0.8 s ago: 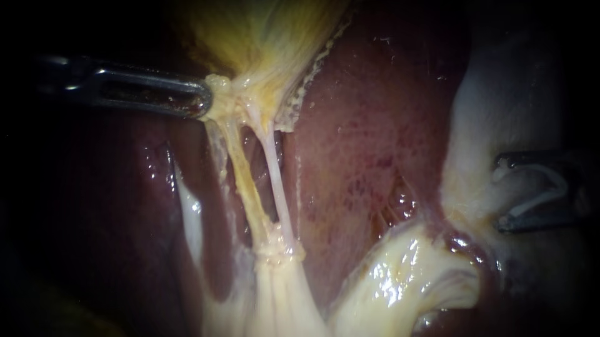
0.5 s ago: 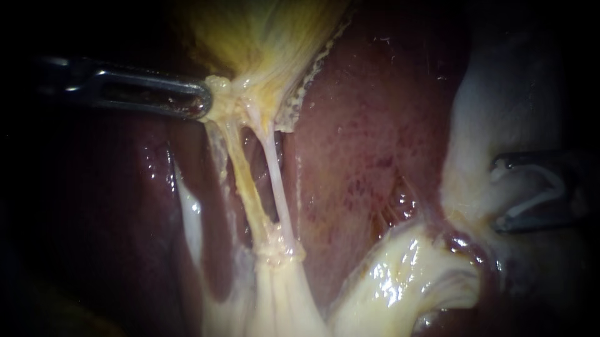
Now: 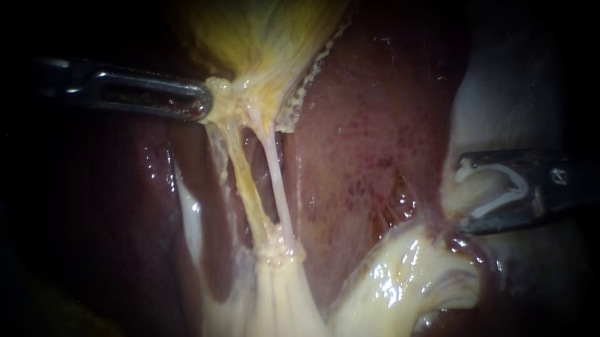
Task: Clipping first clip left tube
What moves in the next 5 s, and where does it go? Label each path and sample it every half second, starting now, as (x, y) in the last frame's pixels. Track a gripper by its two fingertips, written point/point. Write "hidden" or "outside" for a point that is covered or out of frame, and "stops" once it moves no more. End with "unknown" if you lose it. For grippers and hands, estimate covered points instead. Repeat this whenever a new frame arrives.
white surgical clip: (497, 192) (455, 195) (412, 197) (376, 204) (339, 212) (316, 218) (308, 220) (304, 219) (301, 216) (298, 212) (295, 208)
right gripper: (458, 160)/(457, 228) (419, 163)/(413, 231) (378, 166)/(370, 233) (341, 178)/(334, 243) (304, 190)/(298, 253) (283, 197)/(277, 259) (276, 199)/(271, 257) (273, 199)/(269, 254) (271, 197)/(267, 250) (269, 194)/(265, 247) (267, 191)/(263, 243)

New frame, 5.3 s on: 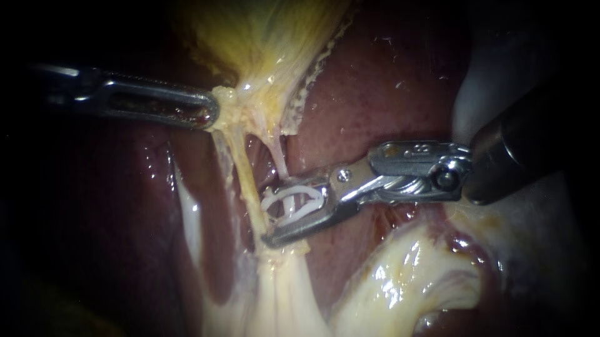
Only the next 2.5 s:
white surgical clip: (293, 206) (279, 208) (254, 241) (251, 259) (250, 257) (255, 251)
right gripper: (265, 189)/(262, 241) (251, 193)/(247, 242) (223, 223)/(226, 277) (219, 244)/(224, 296) (219, 252)/(219, 283) (223, 254)/(223, 268)

